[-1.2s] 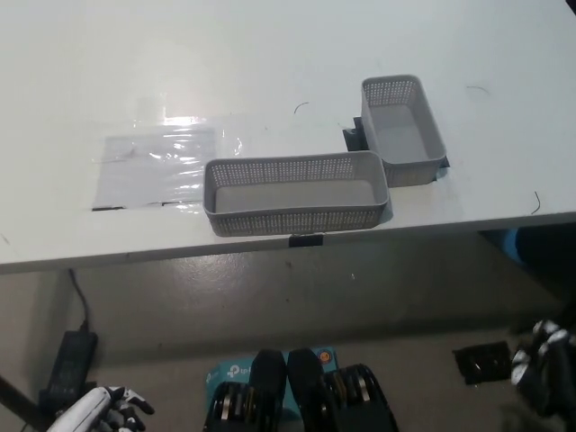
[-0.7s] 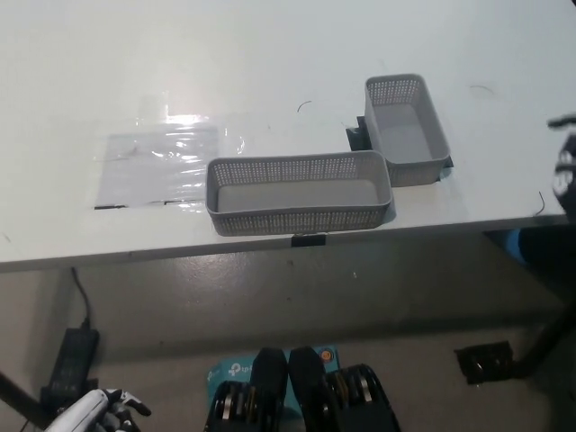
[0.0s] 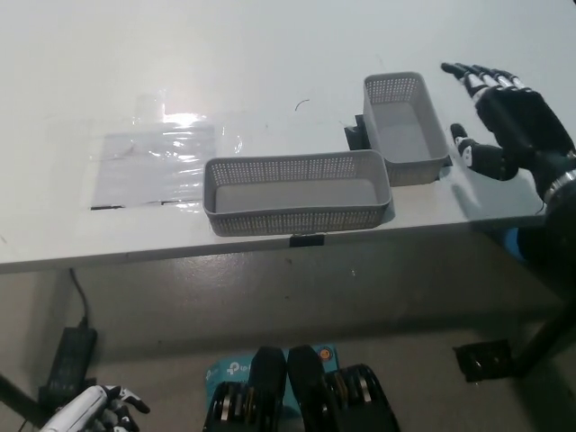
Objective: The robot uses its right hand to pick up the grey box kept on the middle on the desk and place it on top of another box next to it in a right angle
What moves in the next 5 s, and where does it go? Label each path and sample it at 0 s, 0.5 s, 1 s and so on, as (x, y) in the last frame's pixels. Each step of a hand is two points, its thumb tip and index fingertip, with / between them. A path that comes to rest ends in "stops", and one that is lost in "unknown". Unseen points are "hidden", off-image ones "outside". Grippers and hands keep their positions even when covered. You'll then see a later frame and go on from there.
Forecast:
grey perforated plastic box: (404, 130) (404, 130) (404, 130) (401, 123) (401, 114) (401, 109) (400, 104) (410, 107) (423, 69) (402, 13) (320, 73)
left robot hand: (138, 428)/(148, 411) (138, 430)/(148, 413) (138, 430)/(148, 414) (140, 427)/(152, 408) (141, 415)/(154, 394) (142, 410)/(154, 390) (142, 409)/(154, 391) (140, 417)/(152, 397) (138, 428)/(149, 409) stops
right robot hand: (455, 127)/(442, 66) (425, 154)/(405, 102) (409, 176)/(387, 133) (419, 165)/(395, 130) (405, 165)/(383, 140) (395, 165)/(377, 149) (393, 164)/(383, 153) (403, 162)/(395, 151) (415, 115)/(408, 103) (397, 63)/(390, 41) (320, 117)/(311, 97)

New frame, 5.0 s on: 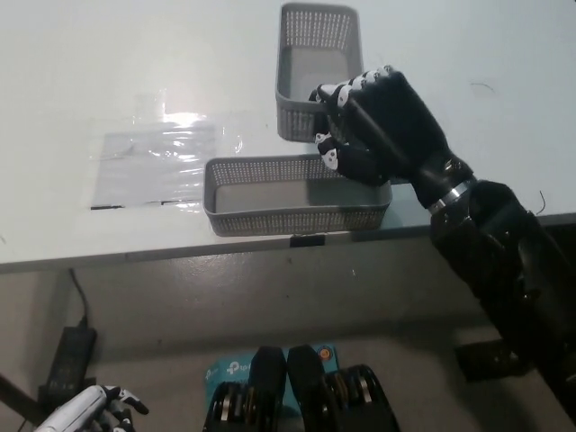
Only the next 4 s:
grey perforated plastic box: (320, 73) (314, 111) (297, 160) (302, 163) (304, 157) (280, 162) (279, 166) stops
left robot hand: (136, 430)/(148, 412) (137, 429)/(148, 409) (138, 418)/(148, 398) (138, 418)/(149, 398) (138, 418)/(149, 399) (138, 421)/(149, 402) (139, 430)/(150, 414) (140, 430)/(153, 420) (136, 430)/(149, 425)
right robot hand: (320, 117)/(311, 97) (314, 144)/(306, 127) (299, 189)/(292, 172) (303, 202)/(293, 183) (308, 213)/(280, 178) (308, 224)/(274, 181) (304, 210)/(268, 160) (310, 202)/(268, 139) (427, 228)/(409, 162)

